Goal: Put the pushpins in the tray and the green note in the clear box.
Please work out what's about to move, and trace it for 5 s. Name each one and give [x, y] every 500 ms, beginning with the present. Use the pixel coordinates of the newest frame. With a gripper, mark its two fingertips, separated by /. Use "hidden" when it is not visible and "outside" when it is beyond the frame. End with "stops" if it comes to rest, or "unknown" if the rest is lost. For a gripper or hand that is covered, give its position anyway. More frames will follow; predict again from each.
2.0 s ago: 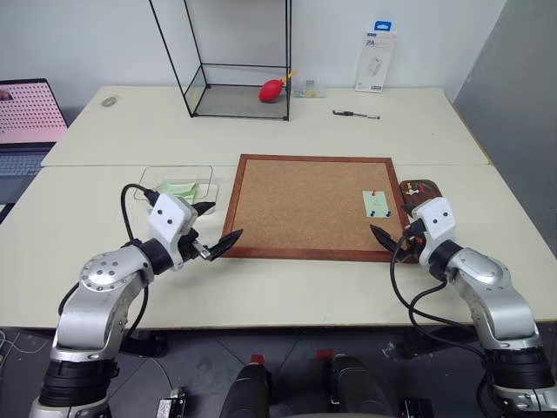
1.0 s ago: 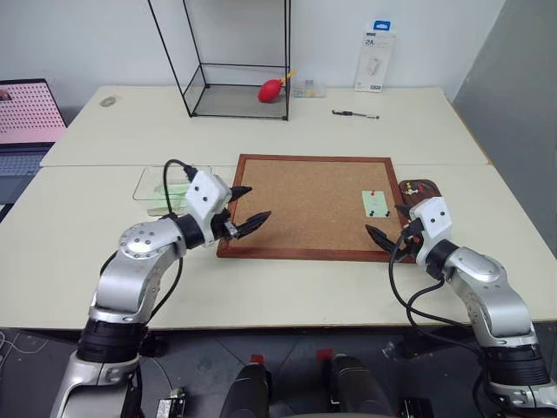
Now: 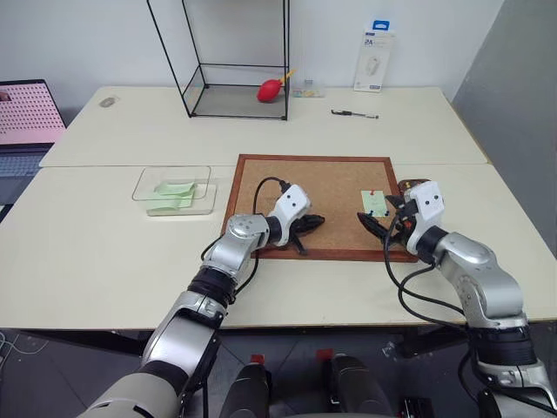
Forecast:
red pushpin: [373, 192] [373, 192] [373, 192] [373, 192] hidden hidden hidden hidden [418, 192] [418, 192] hidden
right gripper: [357, 212]/[385, 196] [362, 205]/[381, 194] [368, 198]/[378, 192] [374, 194]/[379, 191] [391, 195]/[395, 193] [408, 197]/[412, 194] [417, 199]/[422, 195] [401, 199]/[419, 189] [385, 213]/[401, 207] [386, 212]/[392, 210] [389, 204]/[393, 202]

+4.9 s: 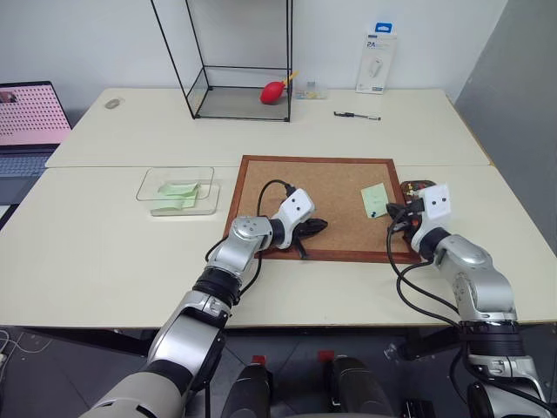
blue pushpin: [389, 207] hidden hidden hidden hidden hidden hidden hidden [429, 198] stops
black pushpin: [374, 214] [374, 214] [374, 214] [374, 214] [374, 214] [374, 214] [373, 210] [368, 192] [358, 191] [350, 193] [340, 193]
green paper note: [375, 200] [377, 205] [377, 205] [377, 205] [377, 205] [377, 204] [376, 204] [366, 199] [357, 197] [347, 201] [338, 203]
left gripper: [328, 222]/[328, 225] [329, 222]/[329, 225] [329, 222]/[329, 225] [329, 222]/[329, 225] [329, 223]/[329, 226] [329, 223]/[329, 226] [328, 223]/[328, 226] [329, 223]/[329, 226] [328, 212]/[333, 220] [323, 192]/[335, 214] [334, 184]/[349, 211]
right gripper: [386, 207]/[390, 205] [400, 193]/[404, 191] [410, 197]/[414, 194] [410, 198]/[425, 191] [394, 194]/[419, 186] [360, 214]/[386, 204] [366, 210]/[378, 204] [367, 192]/[369, 188] [357, 191]/[359, 187] [349, 193]/[351, 190] [340, 193]/[341, 189]

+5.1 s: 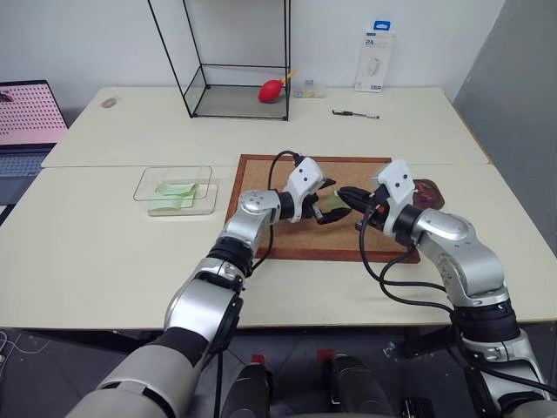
black pushpin: [339, 192] [335, 192] [335, 193] [340, 179] [347, 174] [364, 164] [357, 169] [345, 180] [340, 182] [337, 184] [340, 181]
green paper note: [336, 203] [331, 202] [332, 204] [335, 193] [338, 188] [350, 175] [352, 184] [339, 191] [336, 194] stops
left gripper: [337, 182]/[352, 210] [337, 188]/[346, 203] [344, 200]/[345, 204] [349, 204]/[349, 206] [347, 199]/[347, 202] [335, 192]/[337, 196] [325, 202]/[330, 214] [336, 178]/[345, 204] [348, 177]/[358, 202] [350, 188]/[355, 200] [353, 197]/[353, 199]
right gripper: [338, 192]/[339, 189] [333, 192]/[335, 189] [333, 193]/[335, 190] [339, 179]/[340, 176] [346, 174]/[347, 171] [363, 165]/[364, 162] [356, 169]/[358, 166] [343, 180]/[345, 177] [339, 182]/[340, 180] [335, 184]/[337, 181] [339, 181]/[341, 178]

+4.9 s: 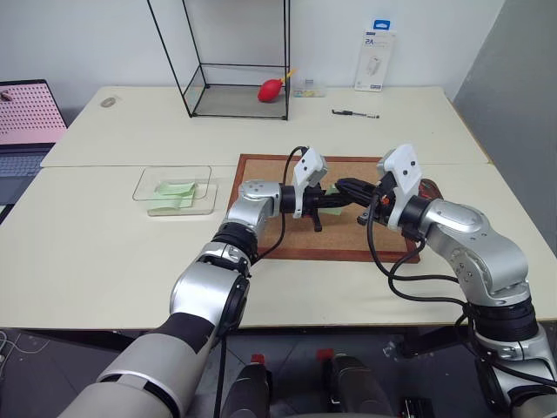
black pushpin: [336, 185] [359, 165] [379, 167] [378, 172] [369, 176] [356, 179] [353, 177] [350, 175] [356, 168] [368, 157] hidden
green paper note: [332, 199] [347, 179] [362, 174] [373, 177] [371, 184] [353, 192] [349, 191] [345, 190] [347, 185] [354, 179] [353, 181]
left gripper: [352, 198]/[352, 200] [356, 192]/[356, 195] [348, 186]/[349, 189] [334, 189]/[338, 197] [331, 188]/[337, 205] [352, 178]/[360, 199] [354, 181]/[359, 194] [356, 184]/[358, 189] [355, 185]/[356, 188] [354, 188]/[355, 191] [348, 195]/[349, 199]
right gripper: [334, 185]/[336, 182] [358, 165]/[359, 162] [378, 168]/[380, 164] [377, 172]/[379, 168] [367, 176]/[369, 173] [354, 179]/[356, 175] [352, 177]/[354, 173] [349, 175]/[351, 172] [355, 168]/[356, 164] [367, 157]/[368, 153] [380, 146]/[381, 143]

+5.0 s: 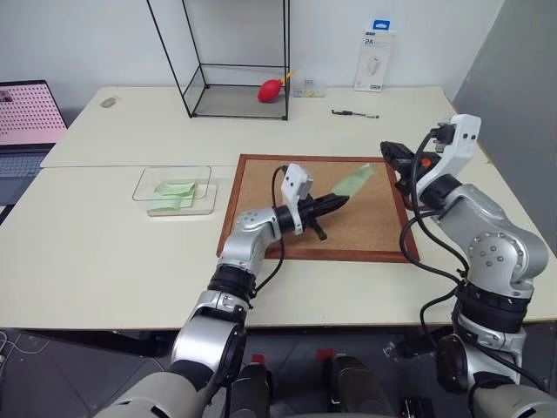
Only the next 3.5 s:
green paper note: [353, 181] [332, 179] [328, 180] [315, 174] [234, 164] [200, 171] [191, 181] [183, 191]
left gripper: [348, 195]/[349, 199] [328, 192]/[329, 195] [322, 191]/[323, 194] [307, 184]/[308, 188] [227, 172]/[229, 176] [186, 172]/[193, 180] [165, 173]/[180, 188] [144, 173]/[168, 196]
right gripper: [380, 146]/[381, 143] [403, 176]/[406, 172] [410, 193]/[414, 189] [400, 186]/[422, 179] [337, 194]/[357, 169] [313, 203]/[330, 175] [307, 205]/[324, 177] [301, 206]/[318, 179]

